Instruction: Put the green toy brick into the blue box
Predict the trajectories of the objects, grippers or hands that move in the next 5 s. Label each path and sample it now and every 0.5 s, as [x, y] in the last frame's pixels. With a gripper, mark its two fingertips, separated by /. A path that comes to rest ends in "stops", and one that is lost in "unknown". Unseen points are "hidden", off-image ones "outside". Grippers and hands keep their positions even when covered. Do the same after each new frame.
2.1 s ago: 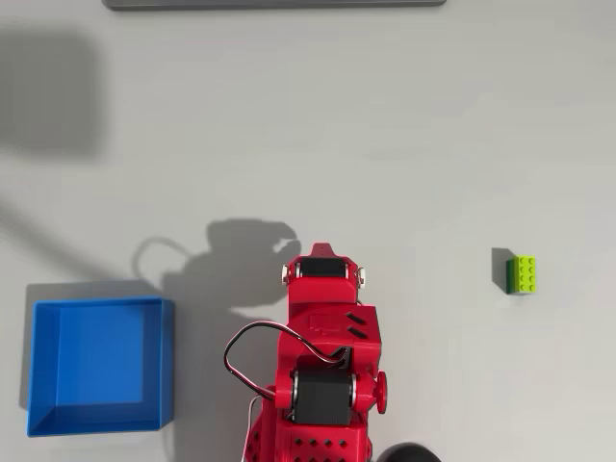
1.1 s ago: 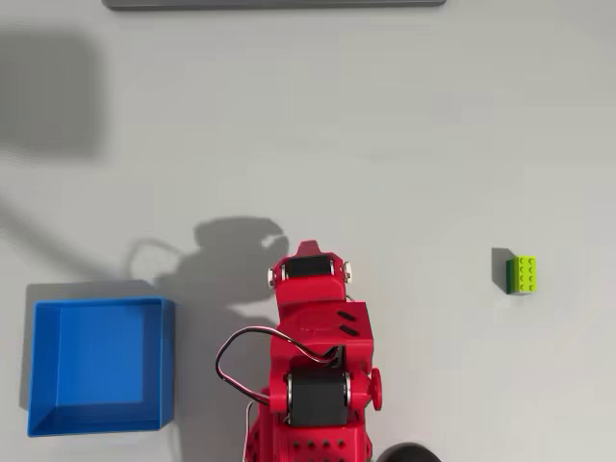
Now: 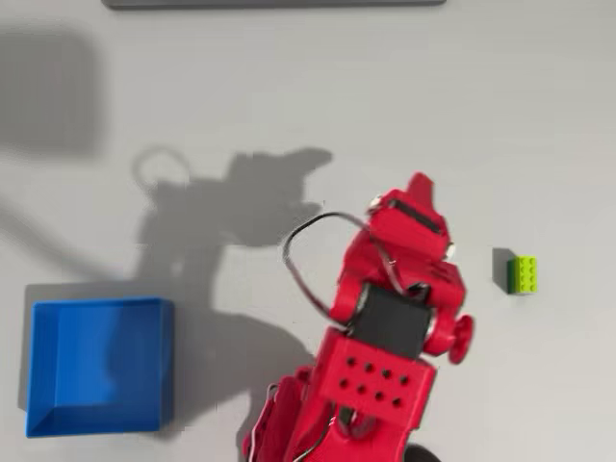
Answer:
red robot gripper: [422, 174]/[397, 234] [479, 210]/[441, 261] [535, 246]/[486, 288] [554, 259]/[505, 296] [548, 257]/[505, 290] [536, 264]/[507, 287] [528, 267]/[507, 285] [515, 251]/[496, 269] [433, 191]/[423, 213] [265, 174]/[270, 197] [120, 246]/[138, 265]

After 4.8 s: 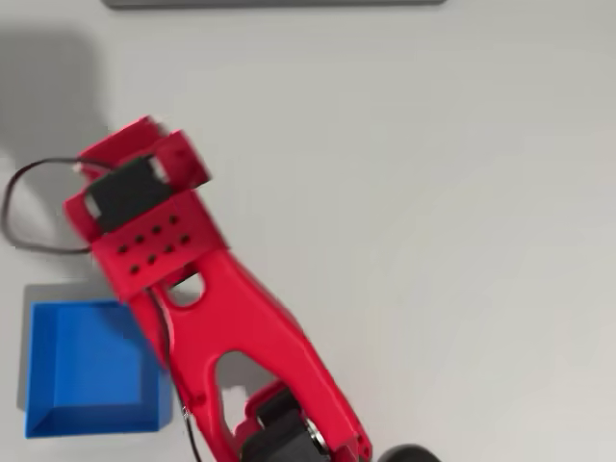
green toy brick: hidden hidden [99, 360] hidden hidden [115, 358] stops
red robot gripper: [147, 205]/[162, 226] [80, 308]/[103, 323] [85, 354]/[111, 366] [76, 341]/[110, 357] [67, 328]/[109, 349] [105, 253]/[137, 281] [210, 186]/[222, 211] [278, 206]/[280, 220] [290, 233]/[292, 242] [293, 239]/[295, 247] [295, 243]/[296, 250]

